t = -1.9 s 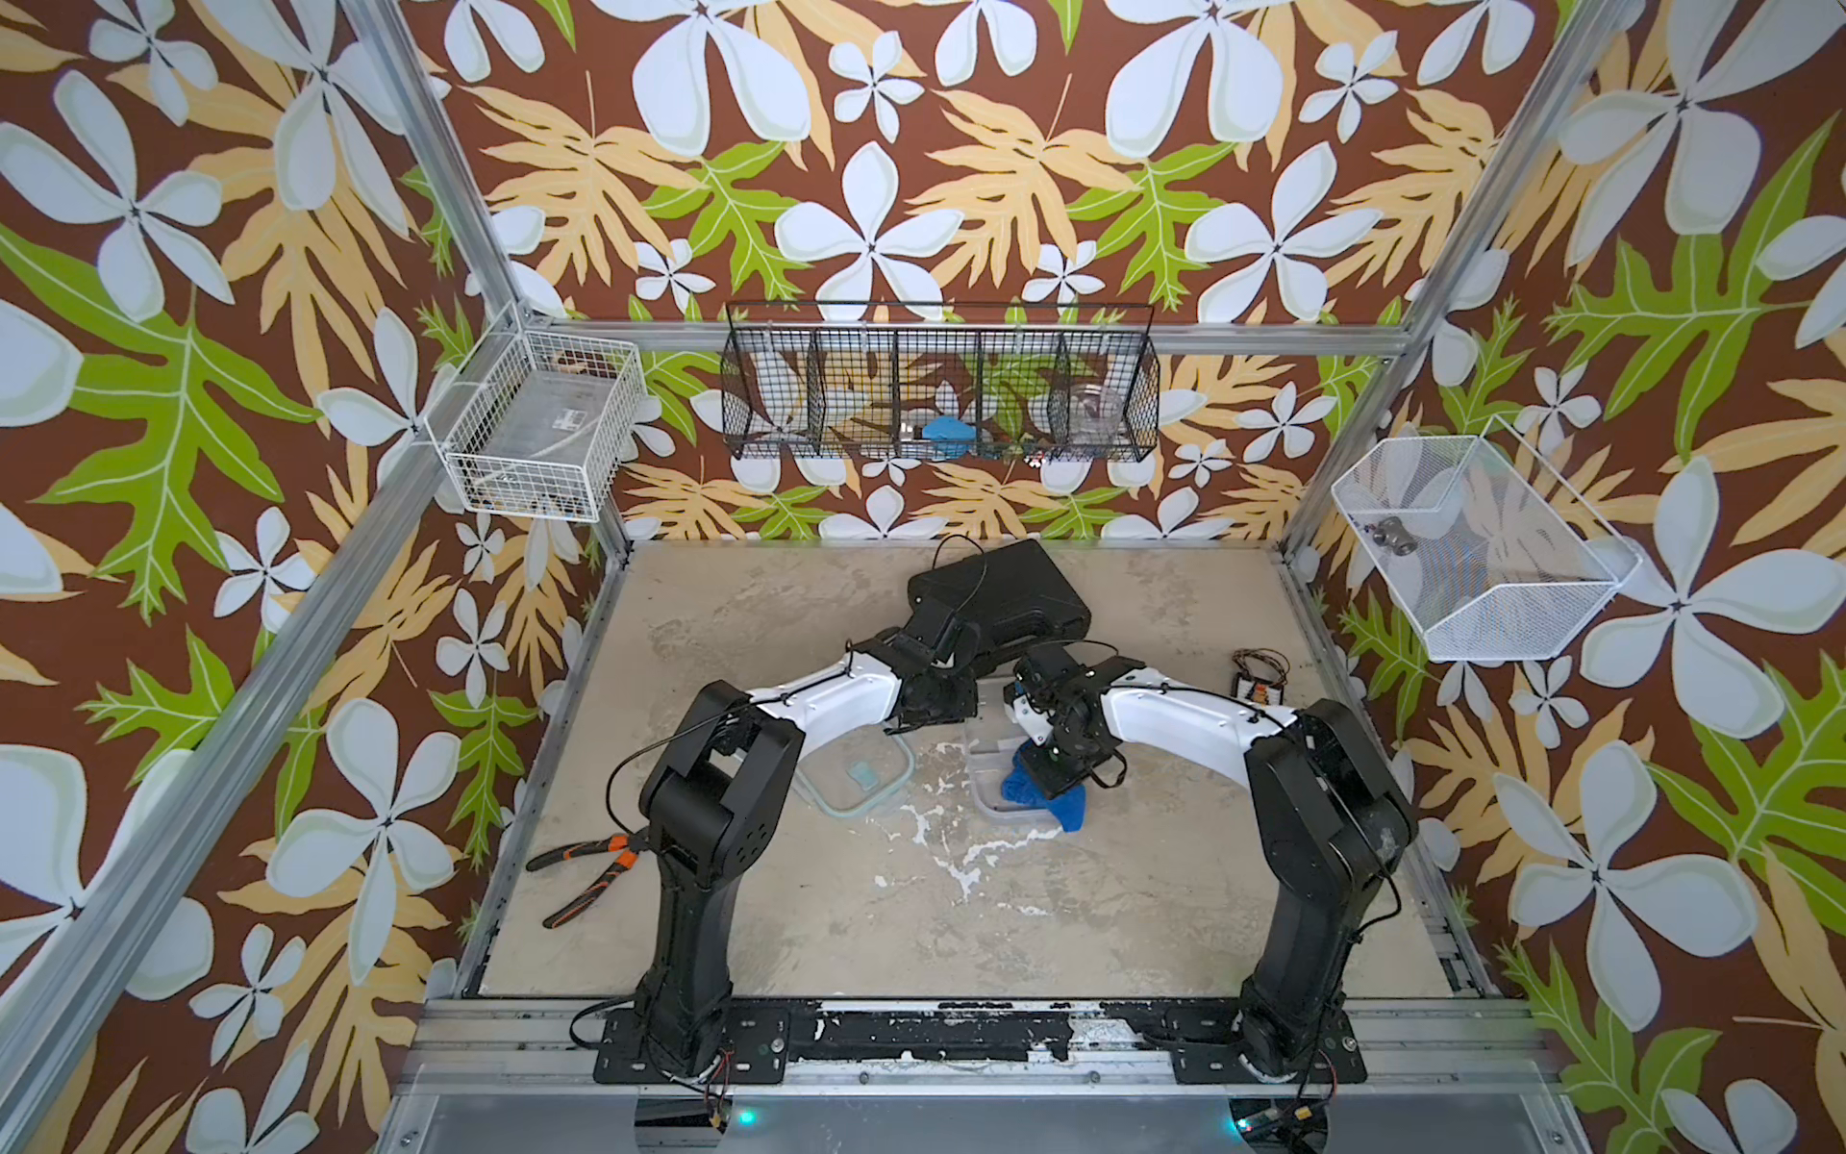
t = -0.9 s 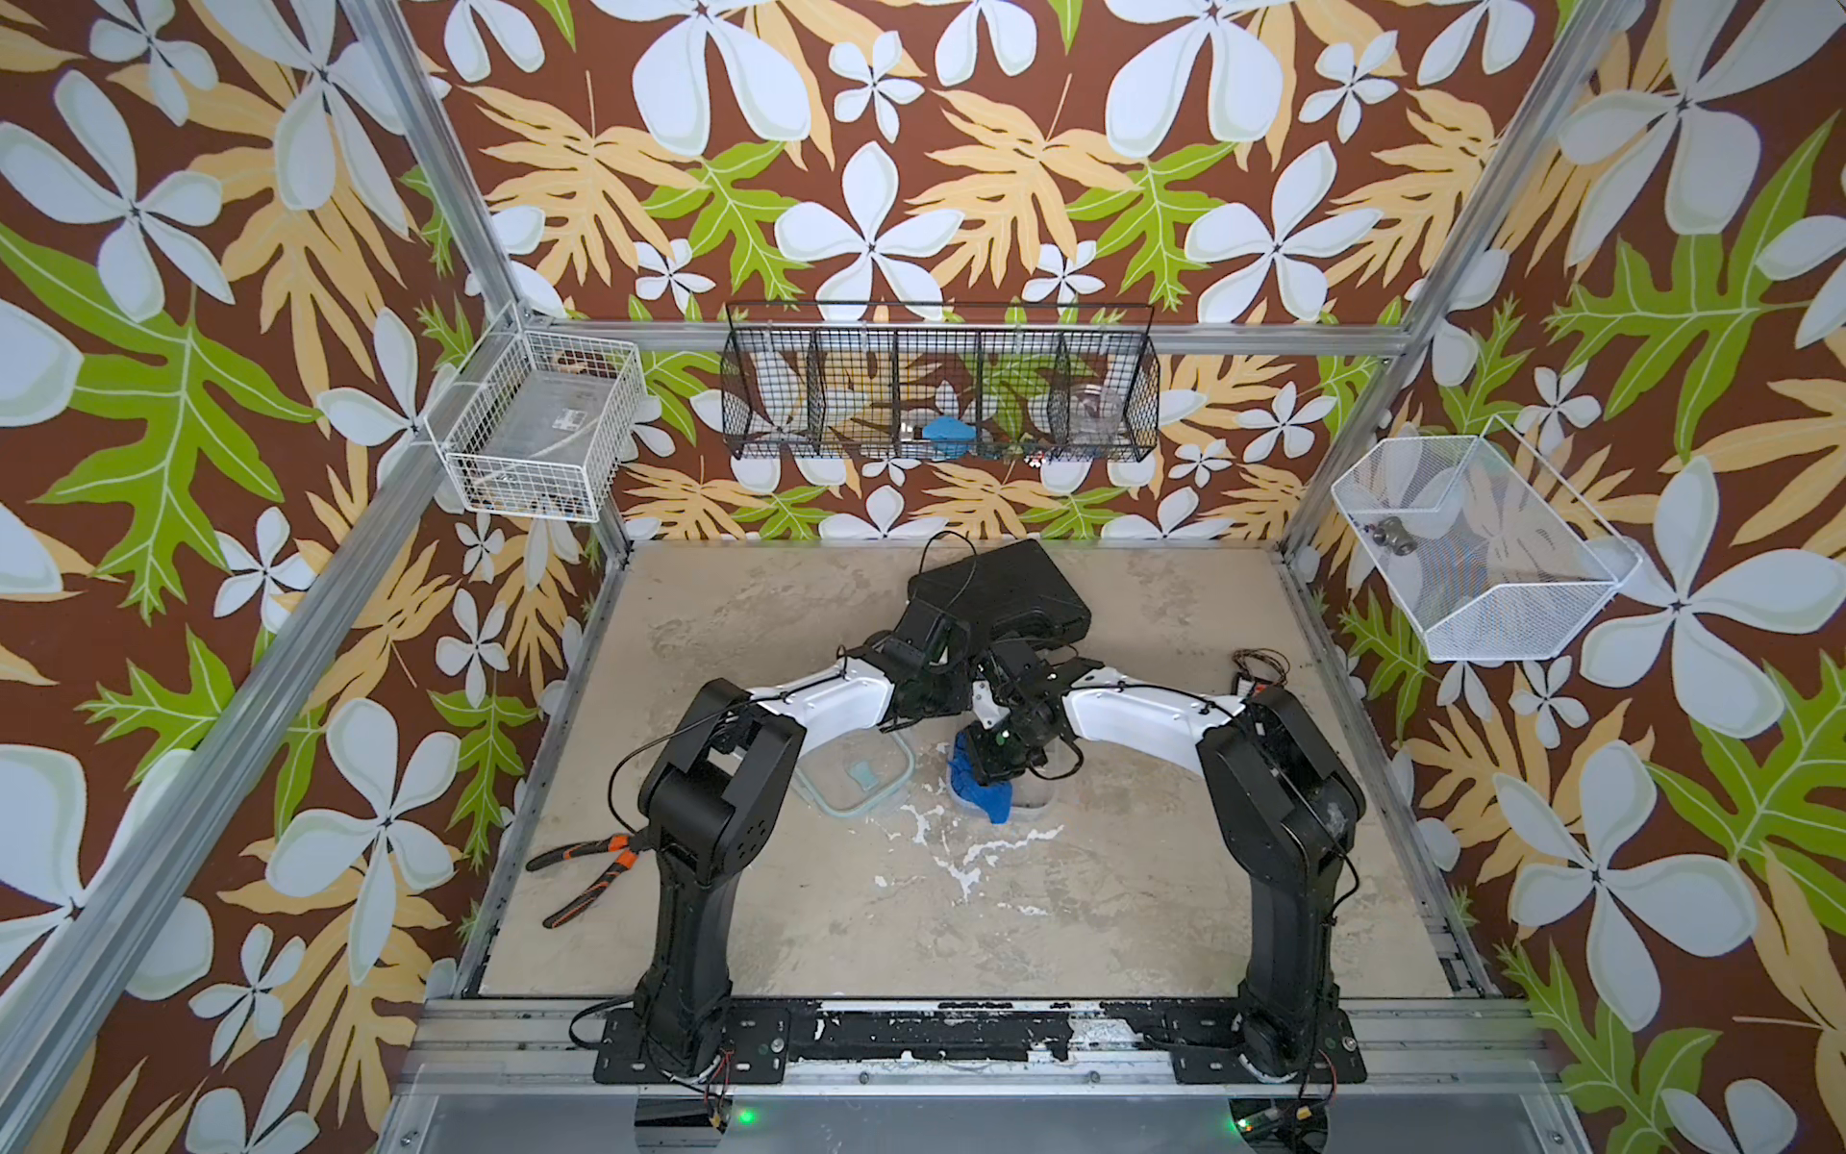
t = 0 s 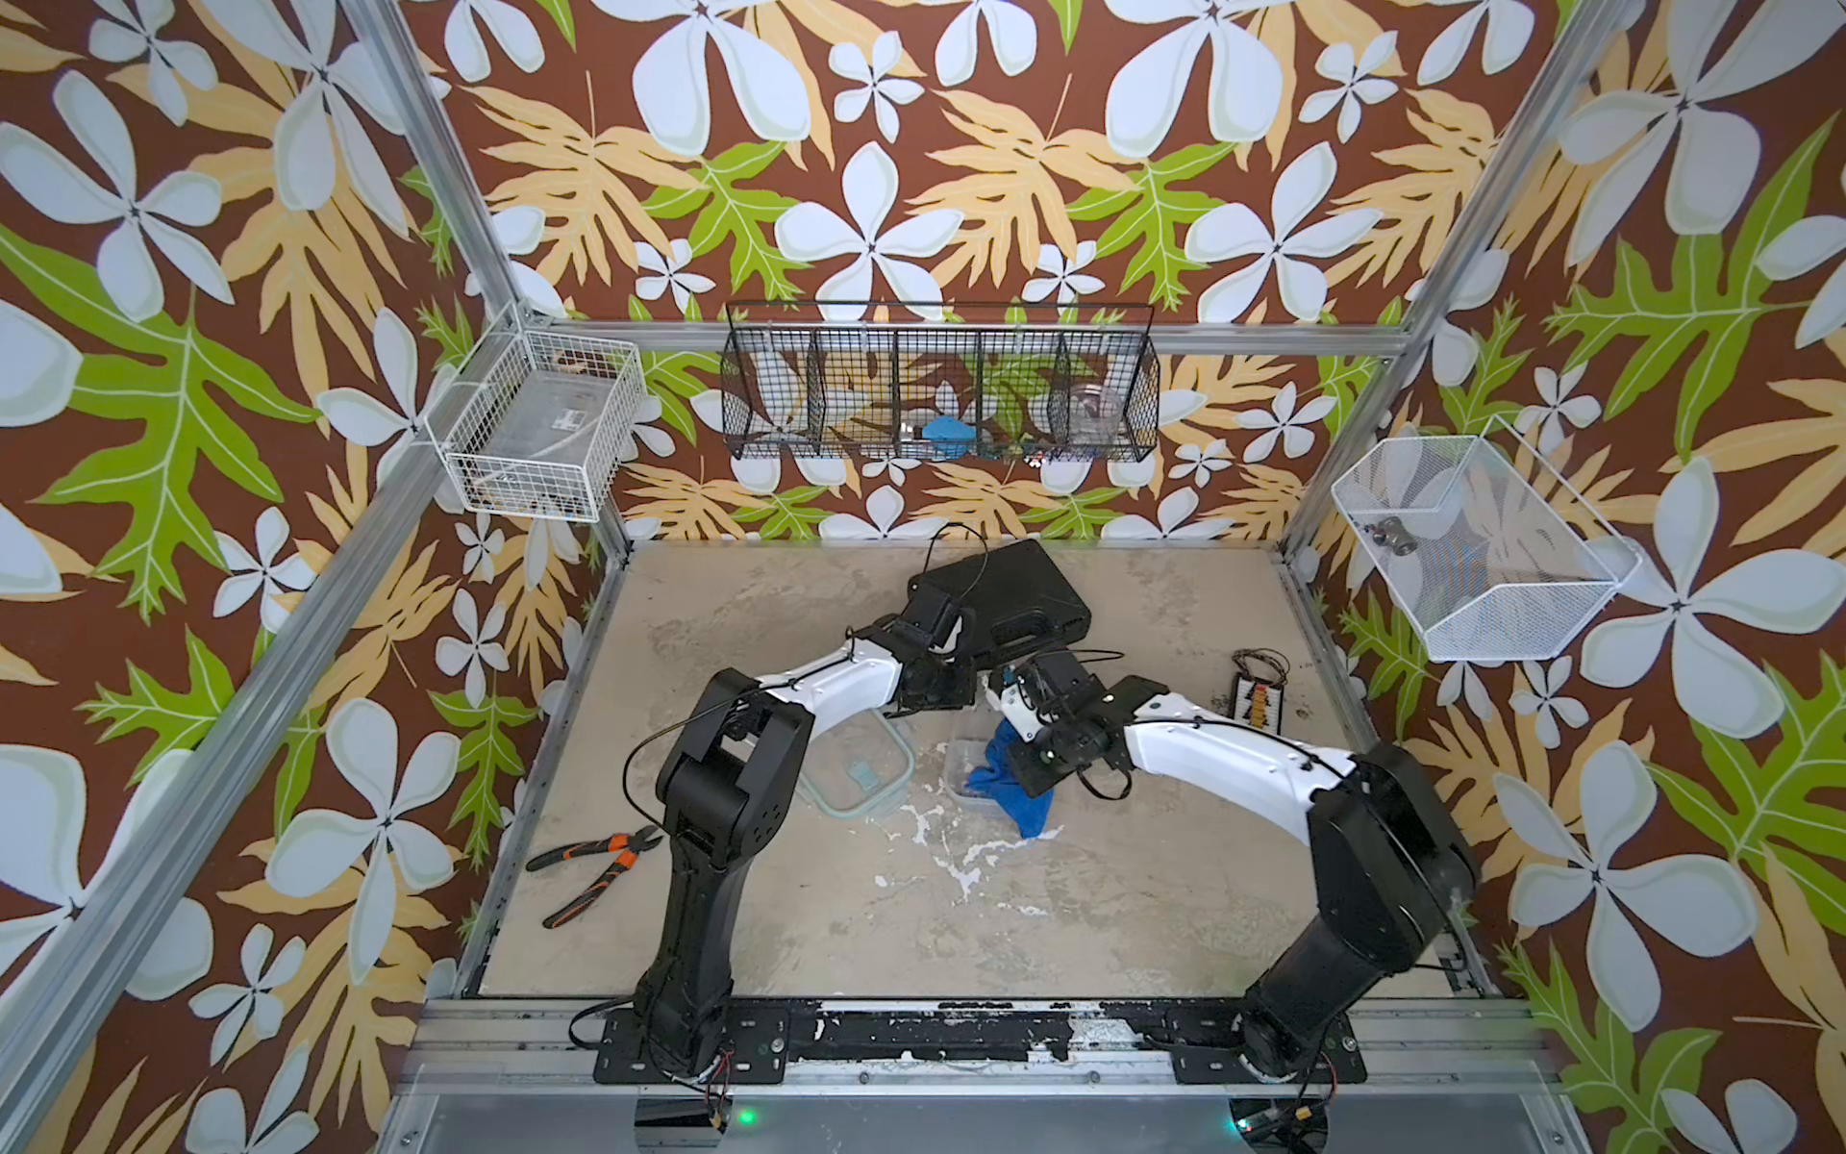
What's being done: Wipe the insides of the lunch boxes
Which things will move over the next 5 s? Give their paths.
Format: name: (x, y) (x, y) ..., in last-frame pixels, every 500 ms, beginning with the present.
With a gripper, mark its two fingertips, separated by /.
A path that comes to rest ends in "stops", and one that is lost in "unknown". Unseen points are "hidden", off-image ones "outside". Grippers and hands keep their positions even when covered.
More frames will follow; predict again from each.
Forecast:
blue cloth: (1012, 776) (1030, 715) (1004, 675) (995, 701) (998, 727) (1002, 727) (1014, 715) (1026, 696) (1003, 687) (1001, 703) (1004, 721)
robot's left gripper: (964, 695)/(969, 695) (951, 667)/(973, 666) (923, 721)/(947, 719) (939, 759)/(953, 758) (944, 761)/(950, 761) (931, 750)/(936, 750) (939, 729)/(944, 729) (953, 724)/(958, 724) (950, 731)/(955, 732) (948, 741)/(953, 741) (963, 747)/(968, 747)
robot's right gripper: (1018, 770)/(1021, 768) (1037, 693)/(1040, 692) (1015, 648)/(1018, 647) (998, 680)/(1001, 679) (982, 734)/(985, 733) (975, 748)/(978, 746) (1025, 727)/(1028, 725) (1041, 698)/(1045, 696) (1004, 689)/(1007, 689) (961, 695)/(963, 695) (988, 731)/(991, 729)

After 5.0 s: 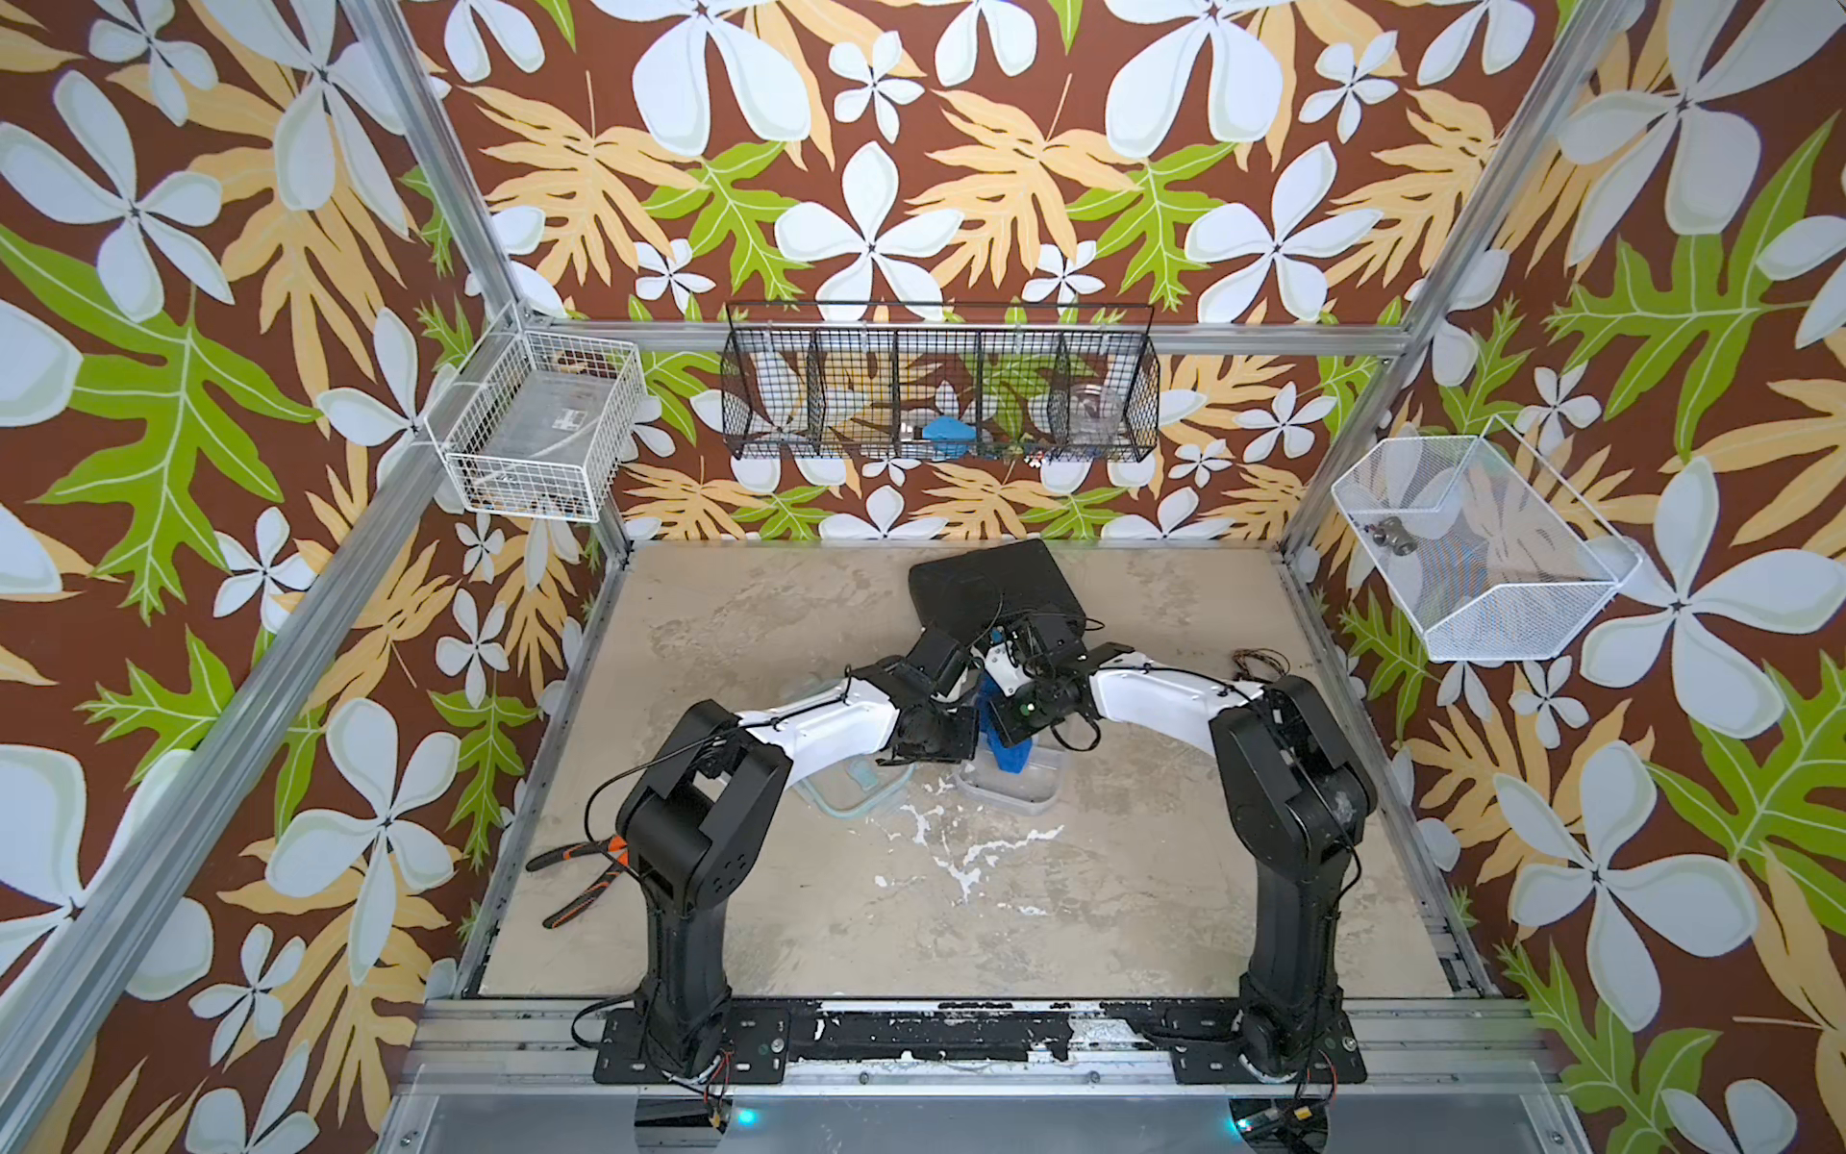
blue cloth: (1004, 721) (1043, 699) (1135, 642) (1142, 721) stops
robot's left gripper: (963, 747)/(968, 747) (957, 743)/(962, 743) (953, 742)/(958, 743) (953, 740)/(958, 740) (938, 729)/(968, 730) (925, 712)/(974, 715) (924, 705)/(975, 707) (919, 702)/(969, 702) (826, 673)/(888, 668) (730, 690)/(799, 679) (676, 718)/(753, 702)
robot's right gripper: (988, 731)/(991, 729) (1037, 684)/(1040, 683) (1155, 617)/(1159, 617) (1154, 701)/(1161, 703) (1141, 679)/(1207, 685) (1130, 654)/(1190, 654) (1151, 640)/(1180, 656) (1169, 609)/(1171, 632) (1240, 594)/(1265, 617) (1200, 682)/(1269, 692) (1180, 703)/(1253, 710)

